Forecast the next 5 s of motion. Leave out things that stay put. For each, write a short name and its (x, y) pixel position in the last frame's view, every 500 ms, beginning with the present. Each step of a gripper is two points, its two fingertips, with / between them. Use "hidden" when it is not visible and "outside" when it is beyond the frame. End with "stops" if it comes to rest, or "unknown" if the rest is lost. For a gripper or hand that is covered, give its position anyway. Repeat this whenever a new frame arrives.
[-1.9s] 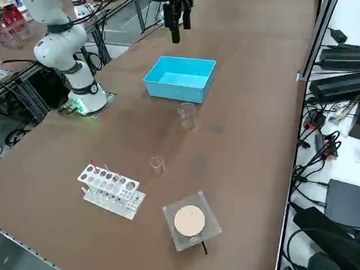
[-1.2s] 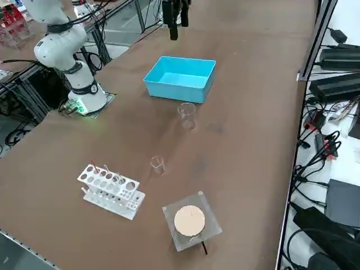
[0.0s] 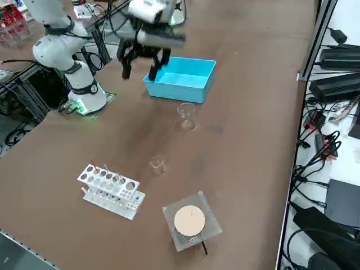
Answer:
gripper: (125, 77)/(151, 79) (118, 109)/(144, 118) (105, 133)/(129, 143) (95, 145)/(116, 153) (97, 156)/(117, 163) (100, 161)/(120, 168) (95, 167)/(113, 173) (97, 169)/(111, 173) (100, 171)/(109, 174) (104, 174)/(110, 175) (108, 174)/(109, 175)

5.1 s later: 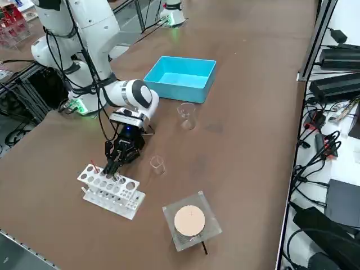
clear glass rod: (112, 180) (110, 177) (105, 169) (106, 153) (130, 125) (154, 97) (173, 103) (181, 104) (186, 102) (185, 108) (184, 112)
gripper: (108, 174)/(109, 175) (104, 170)/(105, 171) (99, 161)/(100, 162) (91, 145)/(93, 145) (115, 112)/(116, 113) (148, 91)/(149, 92) (171, 92)/(172, 92) (175, 98)/(176, 99) (180, 94)/(181, 95) (179, 101)/(180, 102) (178, 104)/(179, 104)

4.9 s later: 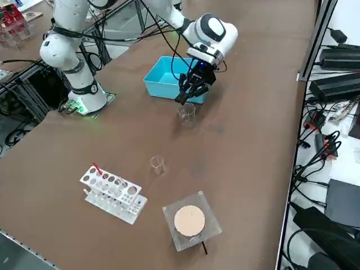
gripper: (179, 103)/(179, 104) (178, 104)/(179, 105) (174, 101)/(183, 107) (167, 93)/(180, 103) (163, 80)/(179, 94) (143, 95)/(163, 109) (105, 124)/(125, 137) (92, 141)/(112, 151) (95, 151)/(115, 159) (90, 159)/(110, 168) (88, 163)/(107, 172)

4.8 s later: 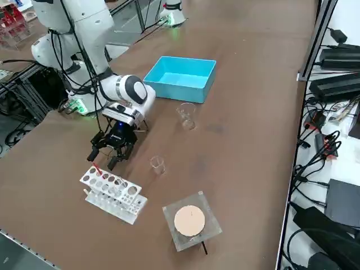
gripper: (89, 161)/(109, 170) (87, 166)/(103, 173) (88, 169)/(97, 173) (88, 170)/(96, 173) (90, 170)/(95, 172) (90, 170)/(95, 172) (93, 170)/(94, 171) (92, 170)/(93, 170) (91, 168)/(92, 169) stops

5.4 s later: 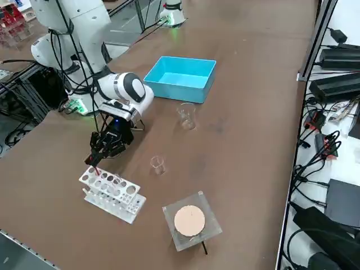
red plastic spoon: (97, 170) (96, 169) (96, 167) (96, 163) (98, 152) (100, 142) (140, 127) (145, 133) (149, 139) (153, 145) (153, 148)
gripper: (89, 165)/(90, 165) (89, 163)/(90, 163) (89, 163)/(89, 163) (86, 159)/(87, 160) (82, 153)/(83, 153) (93, 139)/(94, 139) (134, 124)/(135, 125) (154, 134)/(155, 135) (152, 141)/(152, 141) (148, 144)/(149, 144) (149, 147)/(150, 148)

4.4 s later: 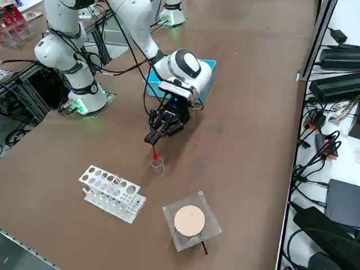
red plastic spoon: (153, 144) (153, 147) (153, 150) (153, 153) stops
gripper: (148, 143)/(149, 144) (149, 146)/(150, 147) (147, 148)/(152, 150) (142, 142)/(161, 152) (142, 140)/(162, 150) (140, 122)/(160, 136) (133, 106)/(152, 122) (132, 84)/(153, 98) (137, 71)/(159, 80) (151, 62)/(170, 58) (162, 43)/(174, 29)

